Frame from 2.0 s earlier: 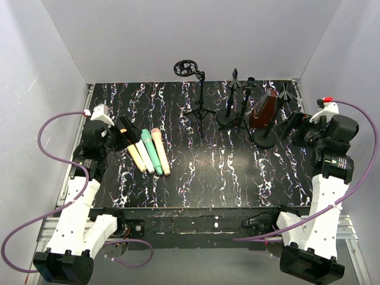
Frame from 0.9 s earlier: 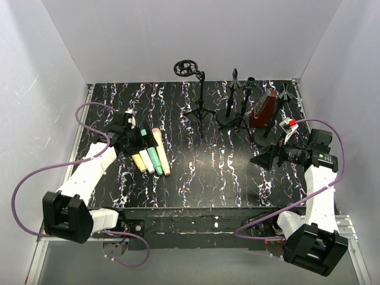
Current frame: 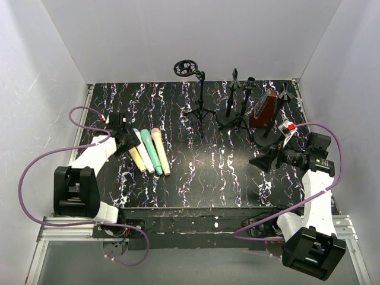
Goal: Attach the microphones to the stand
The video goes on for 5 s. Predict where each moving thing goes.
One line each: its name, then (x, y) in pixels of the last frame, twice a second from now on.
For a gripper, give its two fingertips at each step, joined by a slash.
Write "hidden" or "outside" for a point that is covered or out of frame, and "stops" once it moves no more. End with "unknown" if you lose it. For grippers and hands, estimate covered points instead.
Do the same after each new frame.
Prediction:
yellow microphone: (133, 150) (131, 151) (128, 152) (148, 144) (167, 135) (183, 128) (187, 113) (198, 99) (203, 107) (206, 115) (202, 116)
robot's left gripper: (126, 151)/(137, 145) (128, 155)/(136, 150) (128, 155)/(133, 152) (123, 139)/(128, 136) (162, 133)/(167, 133) (185, 132)/(190, 133) (191, 118)/(196, 118) (204, 103)/(207, 103) (209, 108)/(218, 109) (202, 109)/(213, 112) (206, 116)/(216, 117)
robot's right gripper: (250, 160)/(259, 149) (250, 160)/(260, 149) (250, 160)/(260, 149) (251, 166)/(260, 151) (243, 174)/(244, 154) (230, 168)/(231, 152) (217, 154)/(218, 139) (205, 130)/(209, 122) (201, 130)/(202, 127) (206, 143)/(205, 138) (207, 145)/(205, 140)

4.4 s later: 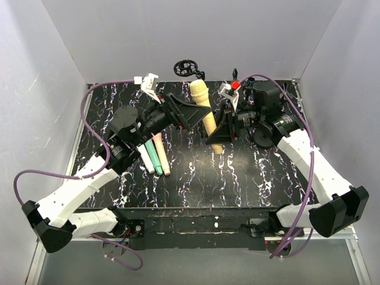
yellow microphone: (207, 115) (202, 116) (198, 117) (162, 127) (144, 141) (138, 146) (135, 146) (134, 142) (156, 126) (173, 115) (182, 112)
black tripod stand with ring mount: (198, 95) (198, 95) (198, 95) (198, 95) (198, 95) (198, 95) (197, 95) (196, 116) (204, 139) (212, 153) (213, 155)
robot's left gripper: (200, 106)/(210, 110) (206, 116)/(216, 117) (211, 115)/(214, 116) (168, 123)/(173, 125) (149, 139)/(155, 141) (141, 141)/(147, 143) (138, 142)/(144, 144) (136, 139)/(141, 141) (155, 118)/(159, 122) (176, 112)/(180, 116) (186, 105)/(190, 109)
robot's right gripper: (205, 142)/(204, 137) (207, 145)/(205, 139) (207, 147)/(206, 141) (213, 120)/(218, 101) (201, 96)/(211, 81) (196, 91)/(206, 78) (197, 84)/(198, 82) (194, 99)/(195, 98) (204, 127)/(204, 126) (213, 144)/(213, 140) (220, 156)/(221, 142)

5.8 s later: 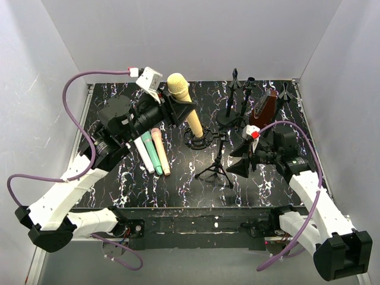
yellow microphone: (186, 104) (191, 118) (197, 134) (198, 138) (198, 138) (197, 138) (196, 139) (195, 140) (182, 93) (160, 62) (159, 71)
black tripod stand with ring mount: (213, 156) (213, 155) (213, 155) (213, 154) (213, 154) (213, 154) (214, 155) (215, 155) (201, 113) (175, 83) (173, 90)
robot's left gripper: (190, 100)/(195, 103) (195, 116)/(200, 120) (191, 122)/(205, 133) (173, 121)/(190, 133) (163, 149)/(178, 159) (157, 156)/(173, 164) (153, 157)/(169, 165) (154, 156)/(170, 165) (150, 154)/(167, 163) (144, 151)/(162, 160) (140, 152)/(159, 160)
robot's right gripper: (226, 169)/(230, 155) (231, 169)/(237, 155) (234, 171)/(241, 159) (237, 169)/(246, 156) (238, 171)/(246, 156) (230, 158)/(231, 140) (219, 153)/(218, 141) (215, 145)/(214, 145) (200, 99)/(200, 98) (176, 74)/(176, 74) (173, 82)/(174, 81)

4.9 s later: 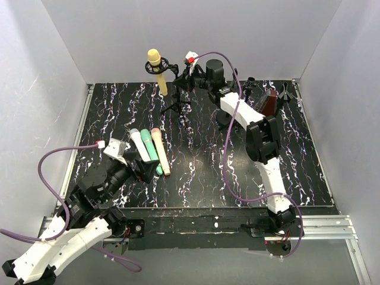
black round-base stand with clip: (272, 122) (272, 122) (272, 122) (272, 122) (272, 122) (272, 122) (272, 122) (272, 122) (273, 123) (266, 129) (246, 143)
robot's left gripper: (141, 152)/(159, 160) (138, 154)/(156, 162) (134, 156)/(152, 163) (142, 158)/(161, 163) (148, 160)/(166, 164) (154, 158)/(172, 162) (154, 158)/(171, 163) (155, 158)/(173, 162) (156, 157)/(173, 162) (156, 157)/(173, 162) (159, 155)/(176, 160)
robot's right gripper: (173, 82)/(174, 81) (174, 85)/(177, 80) (178, 90)/(184, 80) (195, 113)/(197, 98) (233, 129)/(240, 113) (251, 147)/(265, 139) (267, 123)/(286, 120) (267, 113)/(281, 110) (276, 111)/(276, 111) (276, 109)/(277, 109) (243, 135)/(244, 134)

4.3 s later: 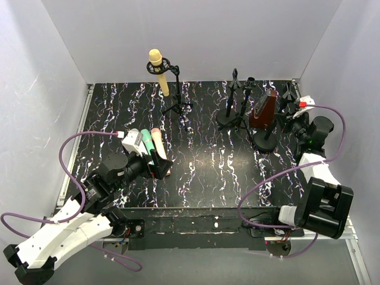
white microphone: (142, 150) (142, 150) (142, 150) (142, 150) (142, 150) (142, 150) (142, 150) (142, 150) (142, 150) (139, 151) (134, 150)
black round-base stand with clip: (274, 123) (255, 137) (235, 151) (222, 160) (225, 159) stops
robot's left gripper: (155, 157)/(173, 162) (157, 156)/(174, 161) (158, 155)/(175, 160) (157, 155)/(174, 160) (156, 156)/(174, 160) (155, 156)/(172, 159) (151, 159)/(170, 157) (139, 160)/(158, 153) (137, 157)/(148, 152) (139, 155)/(145, 152) (135, 153)/(140, 150)
robot's right gripper: (277, 113)/(277, 113) (265, 119)/(266, 119) (226, 147)/(226, 146) (217, 149)/(216, 149) (222, 161)/(221, 143) (233, 161)/(236, 143) (246, 158)/(256, 148) (252, 153)/(264, 147) stops

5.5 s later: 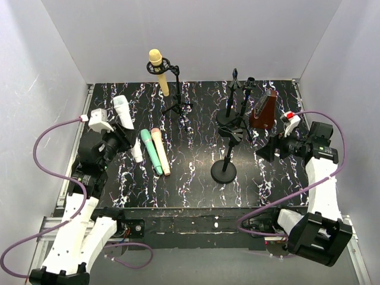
white microphone: (128, 127) (149, 99) (192, 88) (232, 82) (244, 81) (247, 86) (247, 91) (246, 94) (232, 92) (195, 116) (197, 121)
robot's left gripper: (131, 131)/(137, 130) (151, 102)/(156, 104) (216, 98)/(220, 102) (235, 86)/(240, 90) (249, 87)/(254, 90) (245, 85)/(256, 92) (243, 68)/(252, 75) (255, 86)/(257, 89) (243, 86)/(246, 89) (200, 112)/(203, 119) (204, 118)/(208, 125)
robot's right gripper: (256, 151)/(270, 144) (269, 129)/(285, 115) (253, 130)/(262, 110) (239, 122)/(241, 107) (234, 111)/(234, 105) (234, 116)/(233, 111) (234, 122)/(233, 117) (234, 123)/(233, 119) (236, 128)/(238, 112) (239, 150)/(240, 125) (233, 147)/(235, 126)

